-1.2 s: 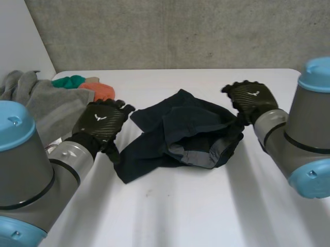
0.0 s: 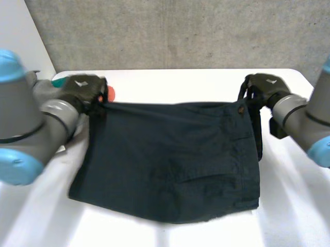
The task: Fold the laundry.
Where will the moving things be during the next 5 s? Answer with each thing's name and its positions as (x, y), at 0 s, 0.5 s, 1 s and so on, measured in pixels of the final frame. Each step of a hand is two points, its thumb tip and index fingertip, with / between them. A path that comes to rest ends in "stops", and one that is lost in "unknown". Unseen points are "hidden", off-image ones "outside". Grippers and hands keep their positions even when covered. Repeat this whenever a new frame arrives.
dark navy shorts: (173, 158) (177, 161) (178, 164) (181, 139) (176, 126) (165, 131) (169, 181) (156, 49) (159, 80) (165, 125) (168, 144)
left gloved robot hand: (101, 112)/(105, 101) (105, 147)/(122, 113) (111, 180)/(133, 133) (118, 139)/(131, 112) (117, 124)/(125, 109) (113, 155)/(125, 141) (109, 198)/(124, 182) (87, 48)/(96, 31) (95, 101)/(106, 83) (106, 159)/(117, 140) (99, 181)/(112, 163)
right gloved robot hand: (249, 107)/(240, 100) (254, 134)/(234, 100) (244, 182)/(221, 134) (231, 141)/(218, 111) (230, 122)/(221, 105) (228, 155)/(218, 139) (239, 200)/(222, 181) (236, 53)/(228, 34) (229, 100)/(221, 82) (224, 153)/(214, 137) (233, 179)/(219, 161)

